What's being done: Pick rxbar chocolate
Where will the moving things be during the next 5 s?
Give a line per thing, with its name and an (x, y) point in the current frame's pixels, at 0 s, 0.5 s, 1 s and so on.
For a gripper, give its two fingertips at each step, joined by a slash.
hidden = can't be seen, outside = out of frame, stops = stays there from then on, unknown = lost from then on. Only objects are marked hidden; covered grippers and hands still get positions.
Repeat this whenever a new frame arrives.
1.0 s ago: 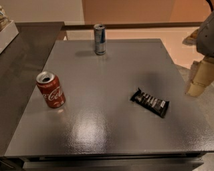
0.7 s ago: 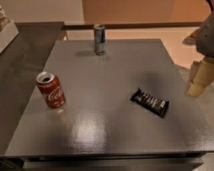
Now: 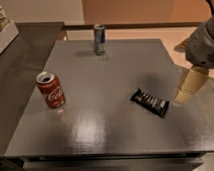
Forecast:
black RXBAR chocolate bar: (150, 103) (150, 103) (150, 103) (150, 103) (150, 103) (150, 103) (150, 103) (151, 100) (152, 97) (152, 87) (152, 77)
robot gripper: (176, 104)/(175, 49) (163, 110)/(166, 57) (155, 115)/(162, 65) (151, 120)/(158, 72) (147, 124)/(156, 77) (146, 123)/(154, 81) (145, 120)/(149, 90) (147, 110)/(150, 91) (149, 100)/(151, 92) (149, 89)/(151, 81) (149, 78)/(150, 71)

